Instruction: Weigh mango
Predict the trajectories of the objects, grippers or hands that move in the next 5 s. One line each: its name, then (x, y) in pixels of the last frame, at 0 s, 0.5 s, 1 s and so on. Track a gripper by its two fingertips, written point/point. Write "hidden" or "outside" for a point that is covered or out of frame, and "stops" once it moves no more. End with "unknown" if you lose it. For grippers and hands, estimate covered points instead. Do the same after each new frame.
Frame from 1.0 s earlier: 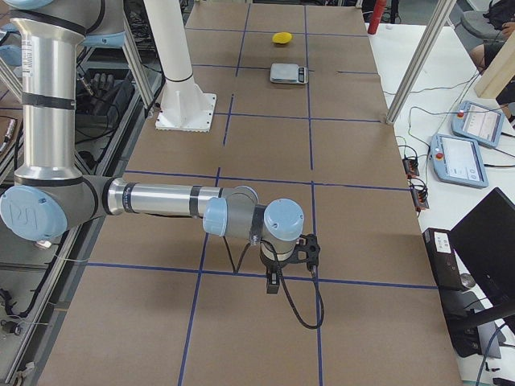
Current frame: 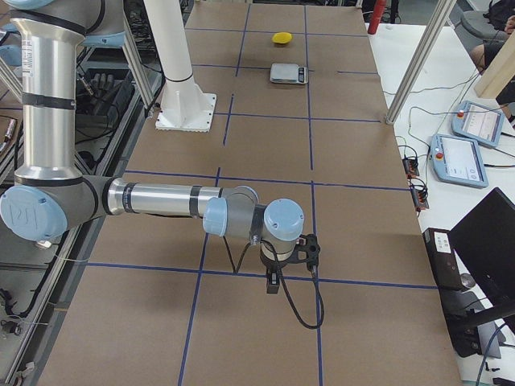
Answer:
yellow mango: (282, 38) (282, 38) (282, 38) (282, 38) (282, 39) (284, 36) (288, 32) (292, 50) (288, 61) (284, 70) (284, 70)
right gripper: outside outside outside (282, 41)/(282, 36) (281, 43)/(281, 38) (284, 40)/(284, 36) (288, 36)/(288, 31) (293, 54)/(293, 49) (288, 66)/(289, 60) (284, 73)/(285, 68) (290, 63)/(290, 57)

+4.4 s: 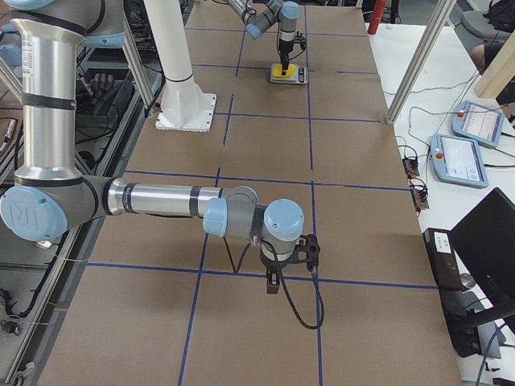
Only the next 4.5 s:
right gripper: (283, 75)/(284, 69) (289, 64)/(289, 59) (295, 54)/(295, 48) outside outside outside outside outside outside outside

